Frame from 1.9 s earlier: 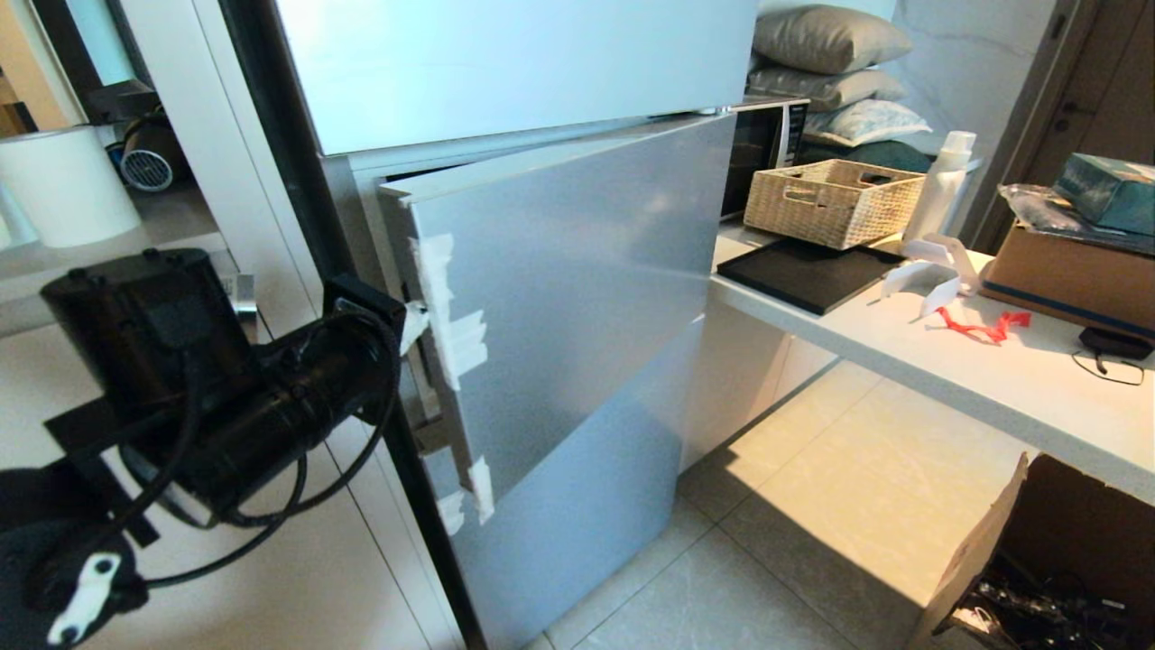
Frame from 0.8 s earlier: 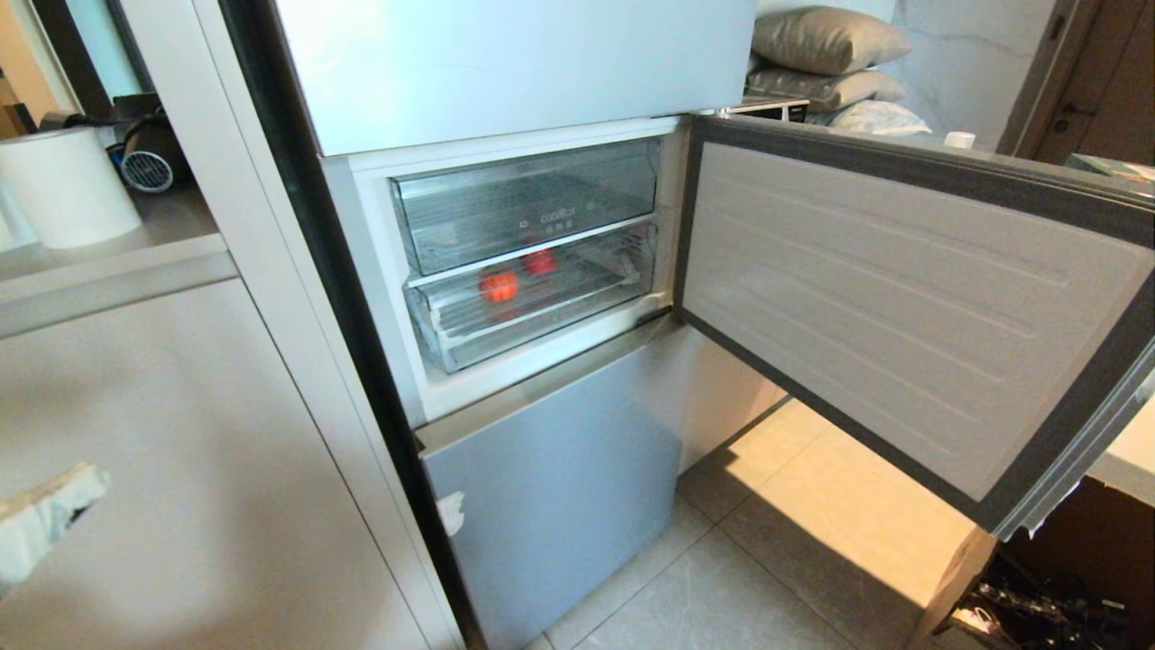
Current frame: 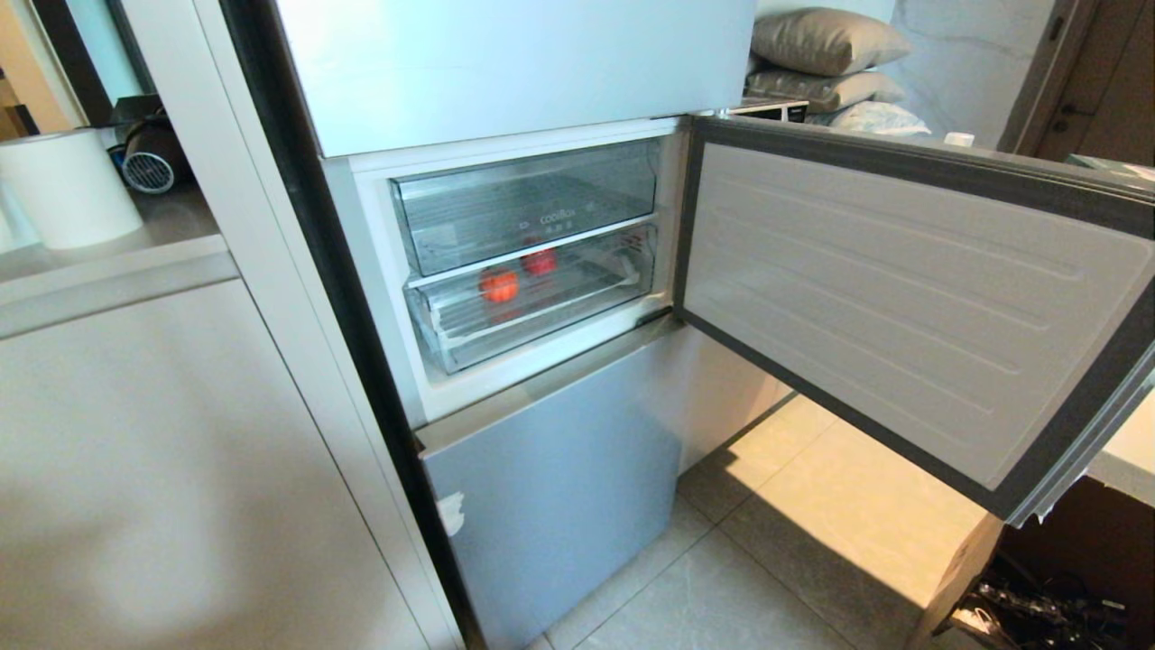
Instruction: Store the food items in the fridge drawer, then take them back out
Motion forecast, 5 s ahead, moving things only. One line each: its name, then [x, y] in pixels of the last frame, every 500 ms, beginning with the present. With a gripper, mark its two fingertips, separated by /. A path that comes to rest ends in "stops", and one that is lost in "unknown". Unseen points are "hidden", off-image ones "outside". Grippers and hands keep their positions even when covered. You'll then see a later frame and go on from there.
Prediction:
silver fridge door: [913, 302] [906, 312] [978, 332] [1058, 349] [1107, 377] [1130, 394] stops
clear plastic drawer: [534, 292] [534, 292] [640, 292] [782, 301] [890, 318] [938, 327] stops
small orange pumpkin: [498, 285] [498, 285] [595, 282] [720, 286] [813, 298] [854, 303] stops
red apple: [538, 260] [538, 260] [635, 261] [766, 269] [865, 283] [910, 291] stops

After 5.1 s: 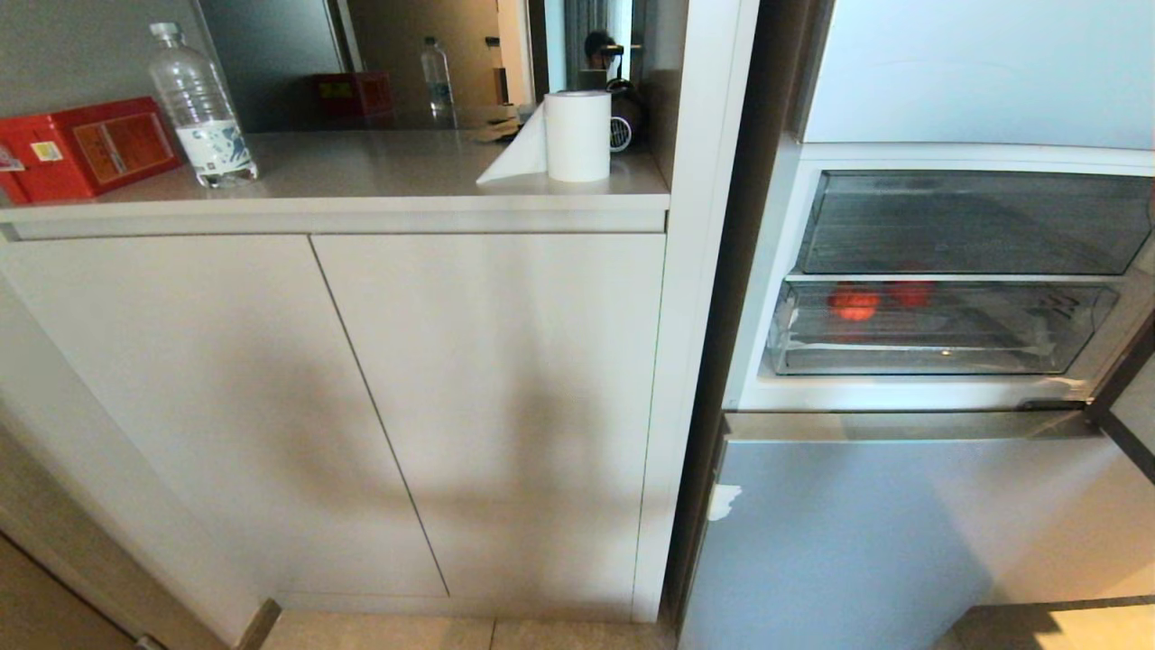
robot's right gripper: outside outside [950, 386]/[954, 387] [815, 366]/[860, 367] [779, 342]/[840, 343] [774, 324]/[842, 329] [770, 312]/[840, 318] [770, 310]/[842, 315] [771, 307]/[830, 311] [791, 309]/[792, 309] [792, 315]/[794, 315]

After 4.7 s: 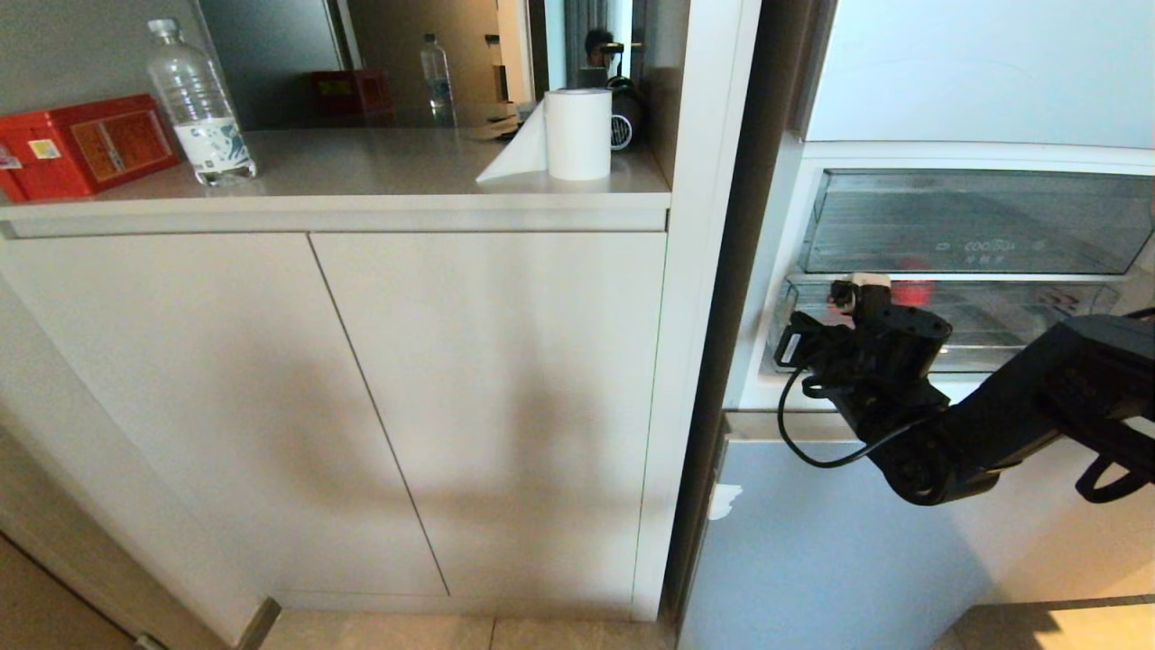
clear plastic drawer: [938, 327] [938, 327] [938, 327] [938, 327] [938, 327] [938, 327] [940, 327] [946, 331] [962, 342] [972, 357] [977, 366]
small orange pumpkin: [854, 303] [854, 303] [854, 303] [854, 303] [854, 303] [854, 303] [855, 304] [860, 308] [876, 322] [895, 342] [906, 354]
red apple: [910, 291] [910, 291] [910, 291] [910, 291] [910, 291] [910, 291] [911, 291] [917, 292] [936, 302] [958, 318] [970, 328]
robot's right gripper: [788, 309]/[790, 309] [801, 319]/[802, 319] [795, 320]/[821, 323] [776, 307]/[829, 311] [772, 305]/[836, 309] [774, 304]/[824, 308] [782, 303]/[785, 303] [788, 311]/[791, 311] [806, 334]/[810, 334] [826, 365]/[829, 365] [858, 383]/[891, 383]

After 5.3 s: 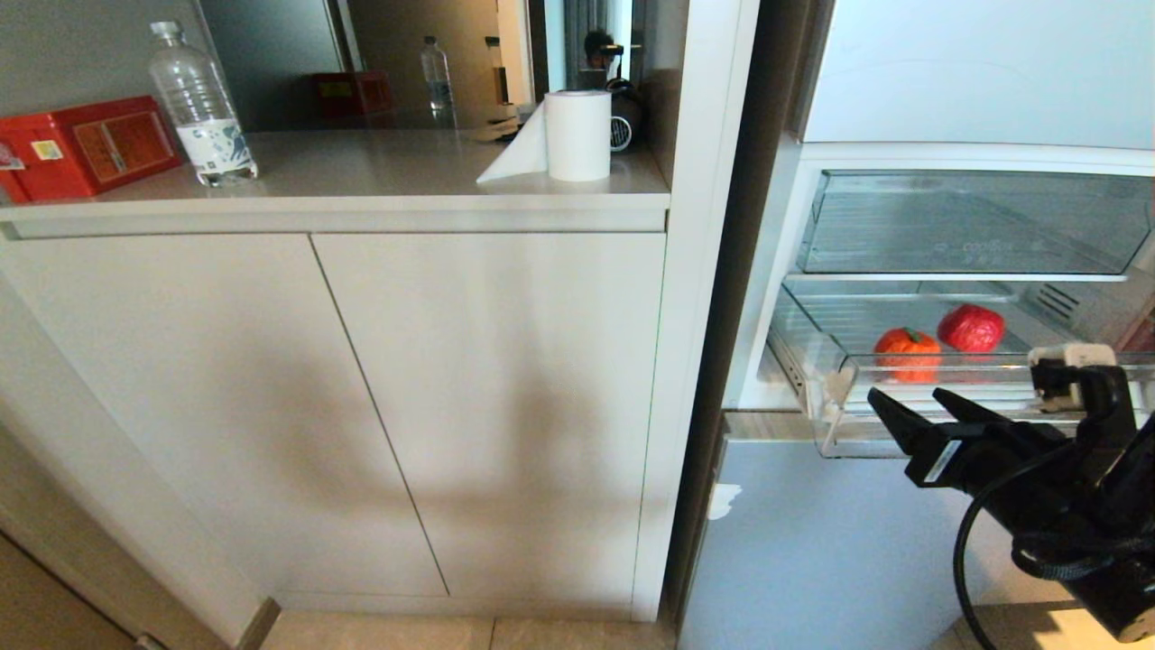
clear plastic drawer: [978, 367] [978, 367] [978, 367] [982, 377] [991, 401] stops
small orange pumpkin: [908, 356] [908, 356] [908, 356] [920, 370] [953, 401] [952, 401] [950, 401] [947, 401] [947, 400] [974, 382] [1037, 355]
red apple: [971, 329] [971, 329] hidden hidden hidden [1020, 370] hidden hidden hidden hidden [1020, 370]
robot's right gripper: [871, 387]/[934, 386] [912, 280]/[1004, 291] [884, 326]/[976, 329] [889, 359]/[981, 362] [914, 385]/[1009, 394] [902, 356]/[995, 363] [896, 363]/[982, 373] [894, 379]/[977, 391] [900, 389]/[961, 398] [913, 367]/[971, 376] [975, 333]/[1047, 343]

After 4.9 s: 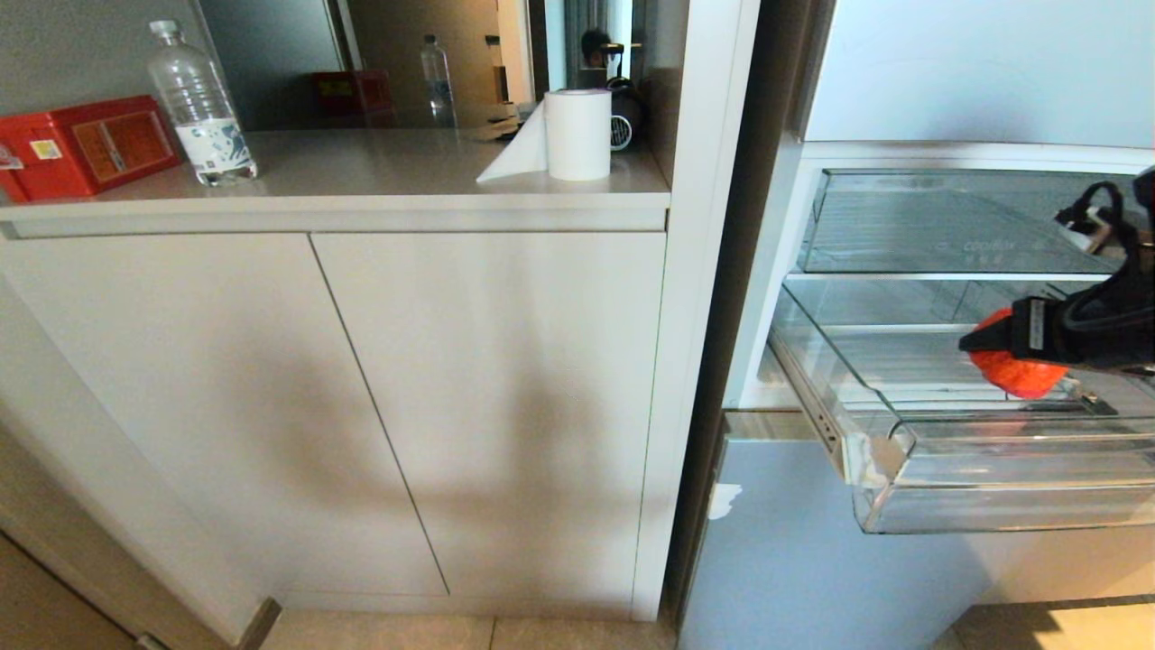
silver fridge door: [1130, 394] [1130, 394] [1130, 394] [1130, 394] [1118, 376] [1072, 315] [996, 306] [956, 302] stops
clear plastic drawer: [991, 401] [991, 401] [991, 401] [991, 401] [963, 394] [855, 367] [696, 344] [643, 341] stops
small orange pumpkin: [1018, 354] [1151, 365] hidden hidden hidden hidden hidden hidden hidden hidden hidden
red apple: [1020, 370] [1020, 370] [1020, 370] [1020, 370] [989, 362] [871, 332] [718, 306] [670, 303] stops
robot's right gripper: [960, 337]/[1028, 347] [1147, 361]/outside outside outside outside outside outside outside outside outside outside

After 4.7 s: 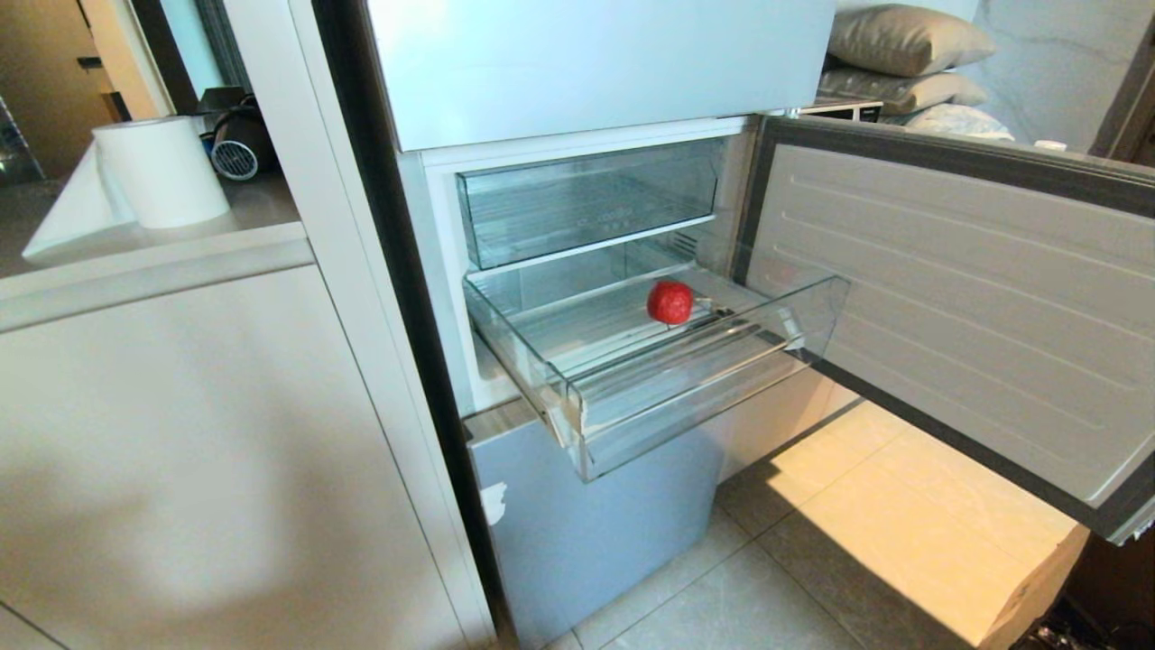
silver fridge door: [956, 302] [956, 302] [956, 302] [956, 302] [956, 302] [956, 302] [956, 302] [956, 302] [956, 302] [972, 304] [1023, 312]
clear plastic drawer: [643, 341] [643, 341] [643, 341] [643, 341] [643, 341] [643, 341] [643, 341] [643, 341] [643, 341] [664, 342] [742, 348]
red apple: [670, 303] [670, 303] [670, 303] [670, 303] [670, 303] [670, 303] [670, 303] [670, 303] [670, 303] [689, 305] [760, 312]

